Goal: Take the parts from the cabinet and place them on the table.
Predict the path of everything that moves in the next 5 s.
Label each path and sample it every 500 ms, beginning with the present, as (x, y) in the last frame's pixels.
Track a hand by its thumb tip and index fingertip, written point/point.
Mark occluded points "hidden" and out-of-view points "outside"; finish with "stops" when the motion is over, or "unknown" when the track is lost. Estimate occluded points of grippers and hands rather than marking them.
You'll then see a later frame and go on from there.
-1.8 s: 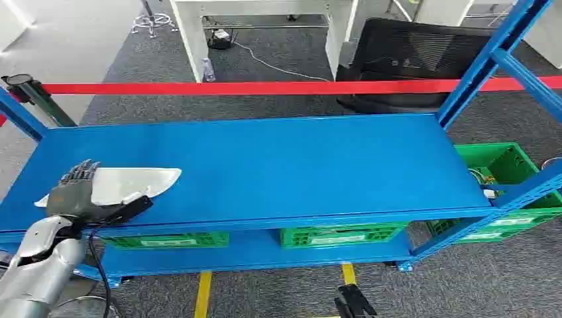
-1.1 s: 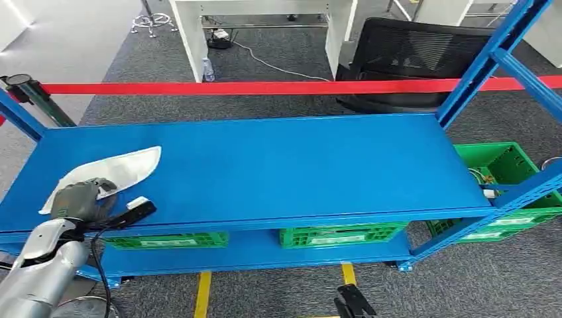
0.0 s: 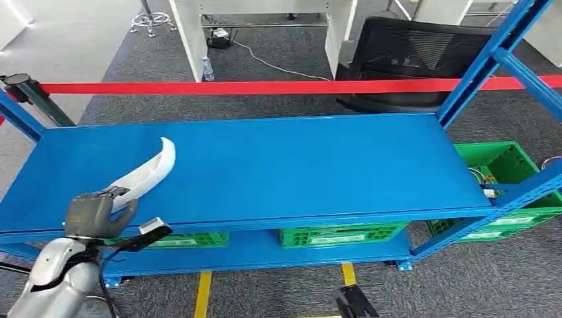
white curved plastic cover: (130, 182) (176, 184) (181, 190) (185, 196) (184, 198) (183, 197) (181, 193) (189, 181) (205, 172) (212, 169) (214, 170)
left robot hand: (134, 199)/(129, 190) (174, 209)/(177, 204) (178, 216)/(181, 211) (181, 223)/(184, 217) (180, 224)/(183, 219) (179, 224)/(182, 218) (177, 221)/(180, 215) (184, 211)/(187, 205) (196, 202)/(199, 197) (202, 199)/(206, 193) (203, 199)/(207, 193)

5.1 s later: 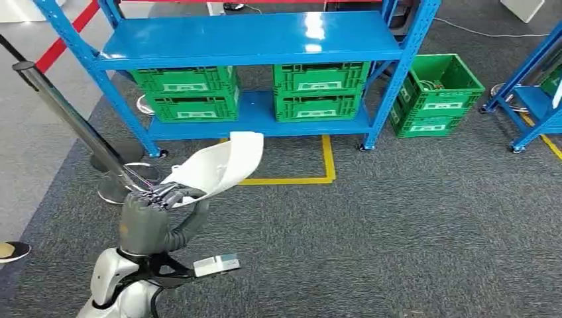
white curved plastic cover: (214, 170) (220, 168) (223, 169) (230, 172) (238, 177) (240, 180) (242, 182) (240, 180) (236, 173) (231, 166) (229, 160)
left robot hand: (203, 199)/(206, 193) (207, 199)/(210, 192) (209, 199)/(212, 193) (216, 202)/(215, 193) (223, 206)/(217, 193) (223, 209)/(217, 195) (223, 211)/(218, 197) (222, 210)/(216, 195) (221, 205)/(212, 190) (220, 200)/(209, 185) (220, 195)/(207, 181)

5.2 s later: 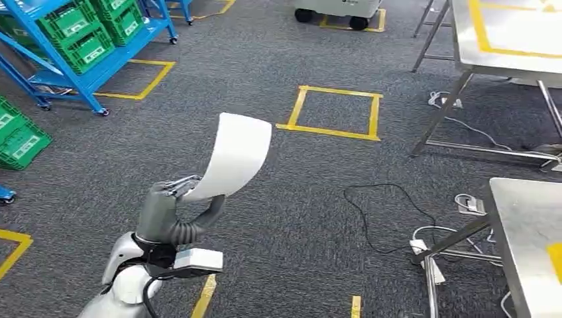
white curved plastic cover: (229, 158) (234, 156) (230, 163) (229, 170) (227, 172) (229, 172) (232, 170) (236, 168) (243, 166) (251, 161) (249, 159)
left robot hand: (220, 193)/(207, 179) (223, 191)/(211, 177) (220, 198)/(208, 183) (219, 203)/(207, 188) (216, 205)/(205, 189) (218, 204)/(207, 188) (222, 200)/(212, 184) (225, 197)/(216, 181) (229, 193)/(219, 178) (236, 187)/(225, 171) (233, 184)/(222, 169)

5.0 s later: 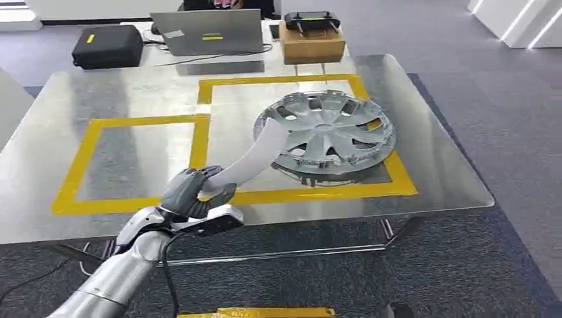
white curved plastic cover: (249, 159) (202, 142) (161, 143) (128, 150) (77, 161) (69, 165) (68, 166) (67, 164) (65, 164) (66, 157) (72, 144)
left robot hand: (233, 184)/(222, 169) (206, 156)/(208, 146) (165, 154)/(170, 145) (136, 159)/(140, 149) (86, 171)/(89, 159) (101, 177)/(96, 153) (136, 178)/(119, 138) (146, 170)/(124, 137) (123, 204)/(106, 158) outside outside

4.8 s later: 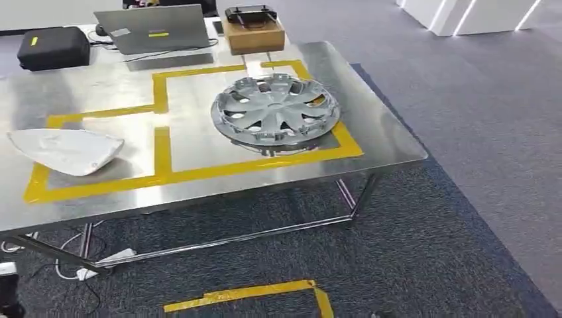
white curved plastic cover: (69, 149) (76, 135) (87, 114) (119, 94) (164, 74) (240, 64) (305, 60) (363, 58) (436, 70) (484, 79) hidden

